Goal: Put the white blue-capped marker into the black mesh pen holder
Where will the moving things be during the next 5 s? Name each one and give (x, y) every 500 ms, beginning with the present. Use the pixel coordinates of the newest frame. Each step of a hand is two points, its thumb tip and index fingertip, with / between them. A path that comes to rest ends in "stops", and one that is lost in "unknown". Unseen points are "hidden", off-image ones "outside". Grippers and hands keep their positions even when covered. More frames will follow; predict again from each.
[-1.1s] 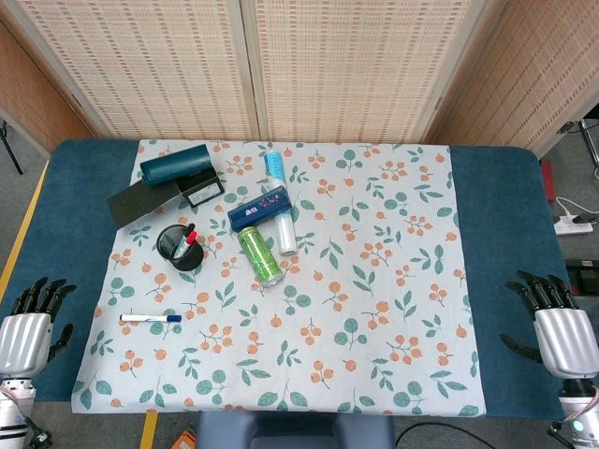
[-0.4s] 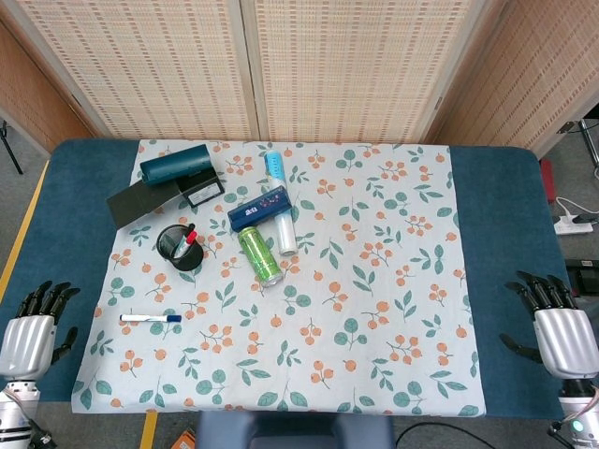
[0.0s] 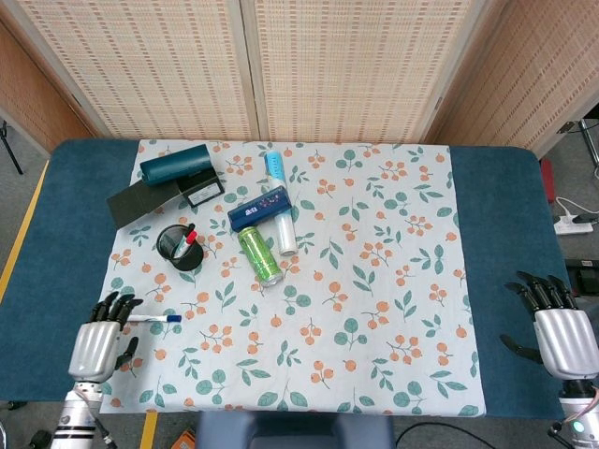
white blue-capped marker: (151, 318) (151, 318) (151, 318) (151, 318) (149, 324) (148, 325) (153, 304) (169, 265) (183, 241) stops
left robot hand: (136, 338)/(143, 300) (166, 330)/(174, 296) (165, 328)/(171, 302) (161, 327)/(167, 308) (160, 328)/(165, 313) (161, 328)/(165, 314) (168, 308)/(170, 297) (183, 267)/(185, 257) (192, 243)/(194, 231) (186, 244)/(189, 227) (175, 251)/(184, 226)
right robot hand: (500, 336)/(504, 284) (502, 335)/(506, 283) (503, 334)/(508, 283) (504, 334)/(509, 283) (505, 333)/(511, 283) (505, 333)/(511, 284) (506, 333)/(512, 284) (510, 332)/(516, 283) (512, 331)/(518, 283) (509, 332)/(515, 283) (507, 333)/(512, 283)

